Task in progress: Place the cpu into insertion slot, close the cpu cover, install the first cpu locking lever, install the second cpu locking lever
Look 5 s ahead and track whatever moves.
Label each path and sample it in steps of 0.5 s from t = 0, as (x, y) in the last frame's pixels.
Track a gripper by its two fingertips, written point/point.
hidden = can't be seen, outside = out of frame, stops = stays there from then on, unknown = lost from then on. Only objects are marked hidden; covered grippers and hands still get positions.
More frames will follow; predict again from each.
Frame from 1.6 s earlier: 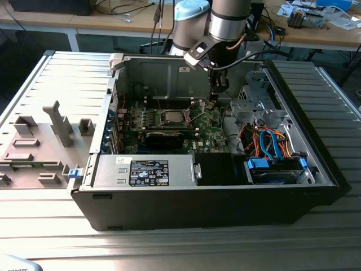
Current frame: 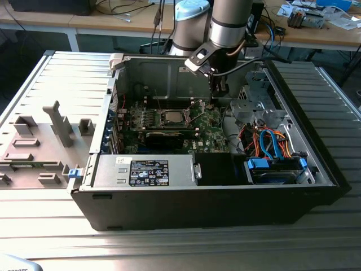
gripper: (213, 103)/(213, 103) (213, 105)/(213, 105) (212, 105)/(212, 105) (212, 106)/(212, 105) (211, 106)/(210, 105) (211, 106)/(210, 105) (210, 107)/(210, 106) (210, 108)/(210, 108) (210, 109)/(210, 108) (209, 109)/(209, 108) (207, 109)/(207, 108)

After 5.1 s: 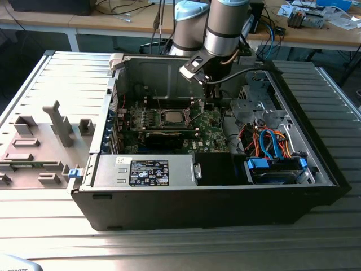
metal CPU socket cover: (194, 111) (193, 111) (192, 110) (191, 110) (190, 110) (189, 110) (188, 110) (187, 110) (177, 114) (174, 116) (174, 116)
gripper: (206, 109)/(206, 108) (204, 109)/(204, 108) (202, 108)/(202, 108) (200, 108)/(200, 108) (197, 108)/(197, 108) (196, 108)/(196, 108) (194, 108)/(194, 108) (193, 108)/(193, 108) (191, 108)/(191, 108) stops

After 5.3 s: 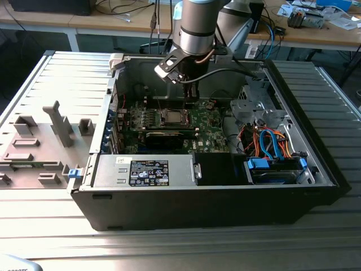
gripper: (187, 108)/(187, 108) (186, 108)/(185, 108) (184, 108)/(184, 108) (183, 108)/(183, 108) (181, 109)/(181, 108) (179, 109)/(179, 108) (179, 109)/(179, 108) (178, 109)/(178, 109) (177, 109)/(177, 109) stops

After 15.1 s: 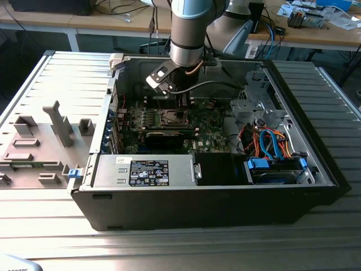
gripper: (181, 116)/(181, 116) (184, 116)/(184, 116) (186, 116)/(186, 116) (186, 113)/(186, 113) (185, 112)/(185, 112) (184, 110)/(184, 110) (184, 107)/(184, 107) stops

